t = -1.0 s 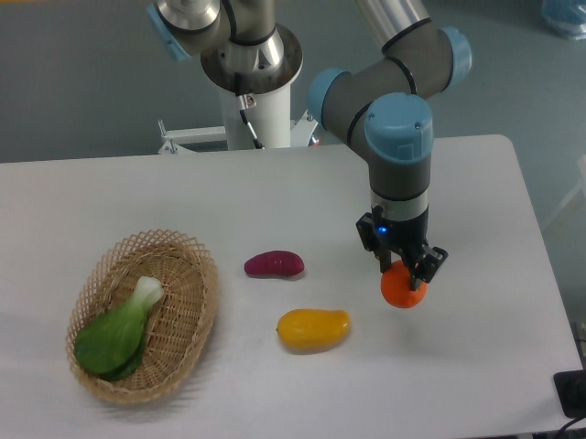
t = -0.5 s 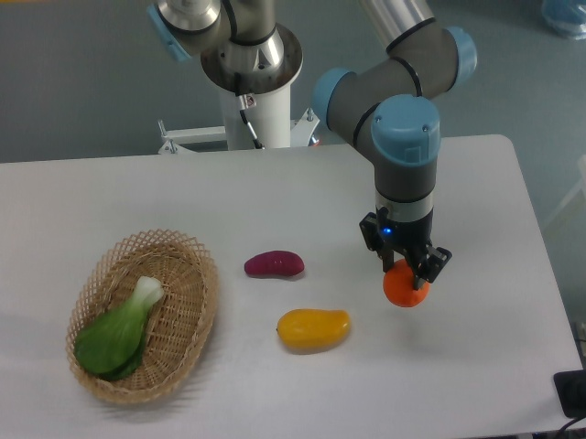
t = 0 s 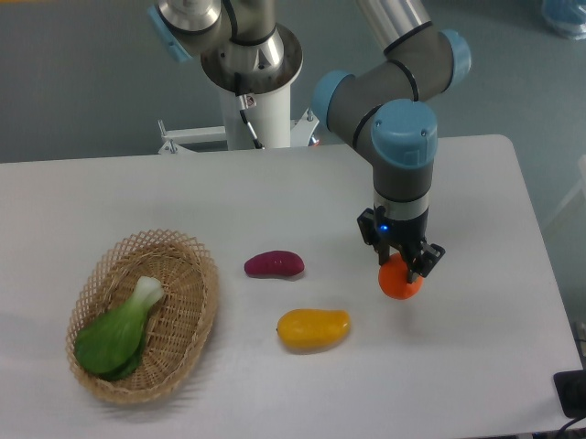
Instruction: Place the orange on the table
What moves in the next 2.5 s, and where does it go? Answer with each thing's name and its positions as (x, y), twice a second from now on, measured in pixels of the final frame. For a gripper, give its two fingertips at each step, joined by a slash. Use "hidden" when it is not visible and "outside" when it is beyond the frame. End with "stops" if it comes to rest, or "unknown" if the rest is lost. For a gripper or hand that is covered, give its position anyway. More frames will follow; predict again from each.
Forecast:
orange: (401, 276) (396, 266) (384, 268) (365, 257) stops
gripper: (409, 277)/(387, 264) (403, 265)/(385, 249) (400, 267)/(380, 250) (410, 268)/(373, 239) (445, 275)/(397, 251) (480, 281)/(430, 253)

